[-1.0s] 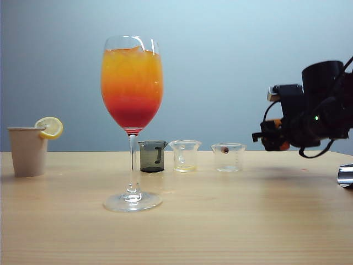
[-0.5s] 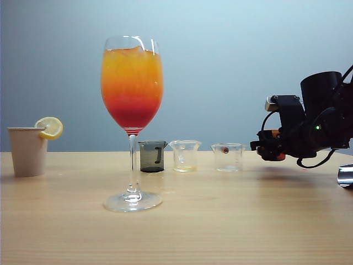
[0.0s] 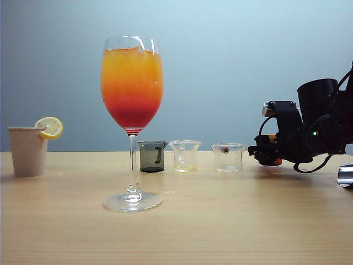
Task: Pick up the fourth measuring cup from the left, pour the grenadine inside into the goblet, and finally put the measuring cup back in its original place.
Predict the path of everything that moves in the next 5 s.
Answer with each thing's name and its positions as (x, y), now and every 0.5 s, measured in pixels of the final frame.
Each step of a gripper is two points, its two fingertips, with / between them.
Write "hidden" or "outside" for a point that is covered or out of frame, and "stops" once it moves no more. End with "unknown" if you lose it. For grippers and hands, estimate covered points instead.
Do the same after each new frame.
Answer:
robot's right gripper: (257, 156)/(275, 155) (254, 161)/(279, 160) (258, 161)/(282, 160) (267, 159)/(289, 159) (290, 139)/(291, 139) (303, 68)/(304, 68) (336, 52)/(337, 52) outside stops

